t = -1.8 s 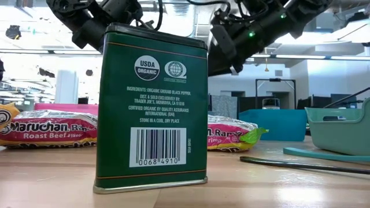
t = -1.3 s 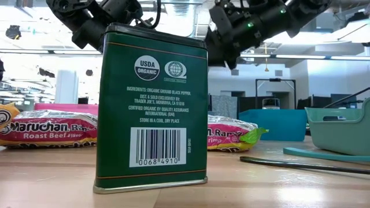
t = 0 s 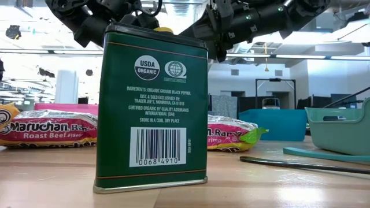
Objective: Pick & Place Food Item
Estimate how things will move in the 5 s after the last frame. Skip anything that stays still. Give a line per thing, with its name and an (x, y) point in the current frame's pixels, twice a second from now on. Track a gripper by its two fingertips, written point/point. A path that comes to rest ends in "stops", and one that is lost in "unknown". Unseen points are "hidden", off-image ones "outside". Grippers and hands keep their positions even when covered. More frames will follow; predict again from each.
spice jar with yellow lid: (166, 54) (168, 51) (177, 52) (185, 56) (188, 59) (188, 59) (188, 59) (190, 61) (196, 72) (212, 66) (229, 61)
robot's left gripper: (175, 77)/(173, 70) (180, 71)/(177, 63) (192, 80)/(191, 72) (199, 83)/(199, 76) (200, 85)/(200, 78) (200, 85)/(200, 78) (200, 85)/(200, 78) (199, 86)/(200, 78) (191, 91)/(191, 81) (178, 83)/(176, 71) (178, 80)/(175, 68)
robot's right gripper: (177, 38)/(182, 51) (176, 32)/(180, 46) (178, 39)/(181, 53) (178, 38)/(181, 53) (180, 44)/(183, 58) (180, 45)/(183, 58) (180, 46)/(183, 57) (180, 46)/(183, 57) (183, 54)/(186, 65) (189, 55)/(192, 66) (216, 48)/(218, 56)

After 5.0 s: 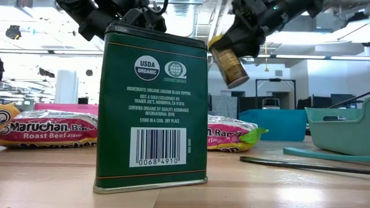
spice jar with yellow lid: (229, 61) (244, 68) (262, 90) (267, 97) (263, 106) (259, 111) (258, 111) (258, 111) (257, 111) (257, 113) (257, 116)
robot's right gripper: (216, 48)/(218, 56) (229, 59)/(236, 61) (250, 82)/(261, 83) (259, 84)/(271, 88) (254, 96)/(267, 99) (249, 101)/(262, 104) (248, 100)/(263, 104) (248, 100)/(263, 104) (247, 96)/(262, 99) (243, 103)/(256, 107) (241, 105)/(254, 110)

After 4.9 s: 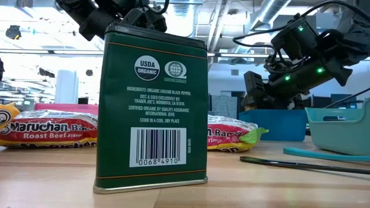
robot's left gripper: (179, 79)/(176, 68) (179, 79)/(176, 68) (179, 79)/(176, 68) (179, 79)/(176, 68) (179, 79)/(177, 67) (182, 72)/(178, 58) (175, 42)/(165, 21) outside outside outside outside
robot's right gripper: (241, 105)/(254, 110) (240, 107)/(253, 110) (238, 104)/(252, 109) (236, 93)/(252, 100) (245, 75)/(259, 84) (252, 51)/(262, 64) (254, 49)/(262, 62) (254, 49)/(262, 62) (253, 49)/(262, 61) (252, 52)/(261, 62) (254, 48)/(262, 61)

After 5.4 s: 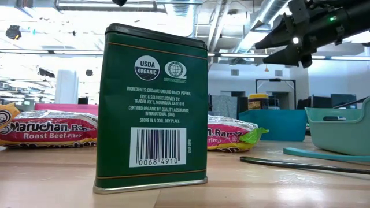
green pepper tin: (153, 109) (153, 109) (153, 109) (153, 109) (153, 109) (153, 109) (161, 112) stops
robot's left gripper: outside (165, 26)/outside (149, 41)/outside (142, 64)/(118, 10) (138, 76)/(102, 22) (147, 91)/(111, 48) (154, 95)/(135, 71) (158, 100)/(140, 94) (154, 109)/(123, 116) (165, 102)/(131, 103) (171, 96)/(146, 94)

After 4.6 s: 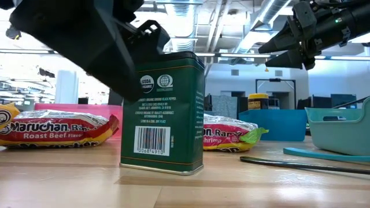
green pepper tin: (163, 113) (163, 113) (163, 113) (162, 112) (161, 112) (161, 113) (163, 113) (163, 113) (164, 113) (173, 96) (192, 60)
robot's left gripper: (169, 99)/(138, 97) (170, 96)/(148, 94) (165, 96)/(152, 95) (165, 96)/(153, 95) (165, 97)/(152, 96) (165, 102)/(150, 98) (165, 102)/(152, 97) (165, 102)/(152, 98) (166, 101)/(153, 97) (174, 87)/(163, 81) (188, 65)/(181, 55)

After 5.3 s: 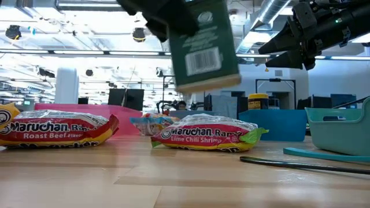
green pepper tin: (202, 44) (212, 47) (219, 52) (221, 56) (220, 53) stops
robot's left gripper: (199, 43)/(195, 32) (210, 33)/(209, 24) (213, 54)/(216, 49) (215, 55)/(216, 49) (215, 52)/(216, 46) (215, 50)/(216, 43) (215, 50)/(216, 44) (215, 50)/(216, 43) (216, 50)/(217, 43) (216, 49)/(218, 42) (216, 52)/(218, 39)
robot's right gripper: (259, 51)/(265, 64) (259, 51)/(265, 64) (262, 42)/(263, 57) (253, 39)/(253, 52) (234, 26)/(233, 43) (222, 25)/(220, 43) (222, 28)/(221, 43) (222, 33)/(221, 40) stops

